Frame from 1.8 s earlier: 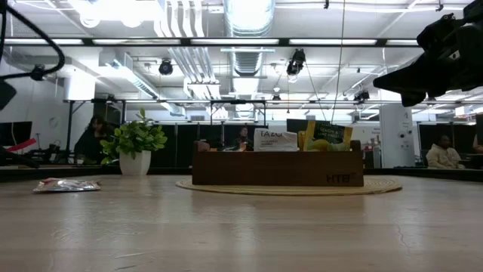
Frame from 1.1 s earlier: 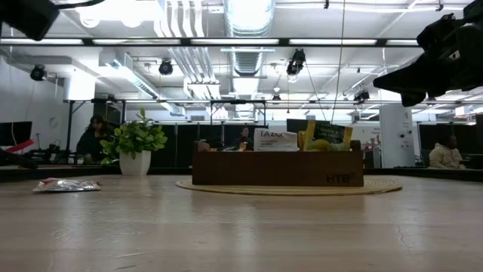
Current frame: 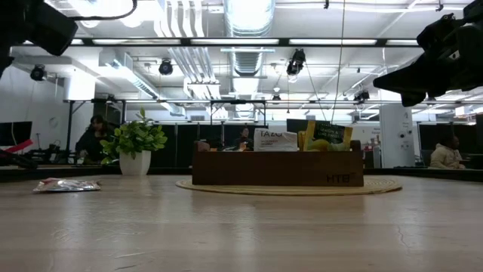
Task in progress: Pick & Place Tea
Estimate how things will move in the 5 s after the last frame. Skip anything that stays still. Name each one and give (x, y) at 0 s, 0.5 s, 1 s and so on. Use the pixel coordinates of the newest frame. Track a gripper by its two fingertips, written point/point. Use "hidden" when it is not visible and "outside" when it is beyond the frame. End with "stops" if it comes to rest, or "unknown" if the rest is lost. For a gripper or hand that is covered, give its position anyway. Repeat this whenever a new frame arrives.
orange and red tea packet: hidden hidden hidden hidden hidden (104, 129) (192, 107) (202, 120) (213, 133) (222, 144) (224, 146)
robot's left gripper: outside outside outside outside outside (111, 136)/(111, 136) (193, 107)/(193, 107) (227, 115)/(227, 115) (234, 135)/(234, 135) (226, 141)/(225, 142) (223, 137)/(223, 137)

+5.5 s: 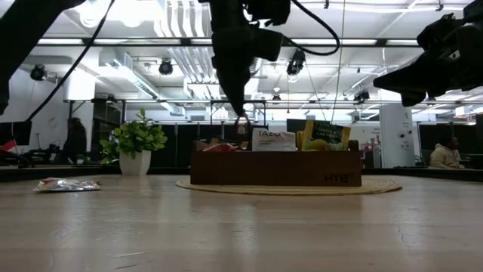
robot's left gripper: (235, 110)/(235, 104) (234, 128)/(231, 125) (238, 144)/(237, 150) (235, 158)/(236, 169) (239, 142)/(238, 150) (237, 113)/(236, 112) (206, 120)/(210, 113) (186, 96)/(196, 85) (134, 107)/(125, 92) (46, 131)/(34, 110) outside

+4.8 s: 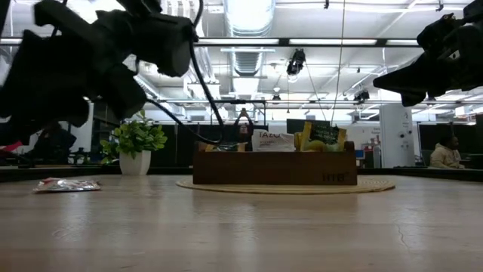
robot's left gripper: (13, 148)/(2, 123) outside outside outside outside outside outside outside outside outside outside

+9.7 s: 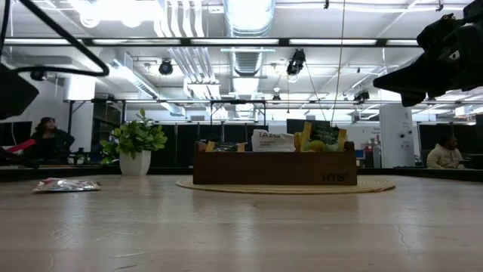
orange and red tea packet: hidden hidden hidden hidden (28, 190) (29, 190) (29, 190) (31, 191) (25, 191) (20, 192) (43, 185)
robot's left gripper: outside outside outside outside (71, 106)/(71, 106) (98, 102)/(97, 101) (85, 127)/(83, 119) (20, 214)/(5, 214) (10, 223)/(5, 224) (2, 209)/(1, 209) (33, 200)/(21, 196)

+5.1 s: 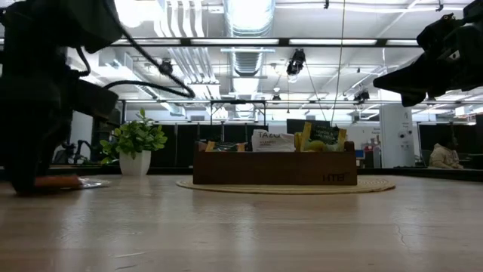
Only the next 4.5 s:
orange and red tea packet: (48, 183) (35, 183) (78, 142) (157, 98) (206, 96) (229, 121) (229, 147) (227, 148) stops
robot's left gripper: (40, 199)/(28, 198) (16, 221)/(3, 234) (45, 167)/(44, 167) (154, 96)/(154, 96) (198, 99)/(198, 99) (222, 121)/(222, 121) (227, 146)/(228, 147) (220, 151)/(224, 154) (215, 135)/(222, 139) (221, 129)/(230, 129)

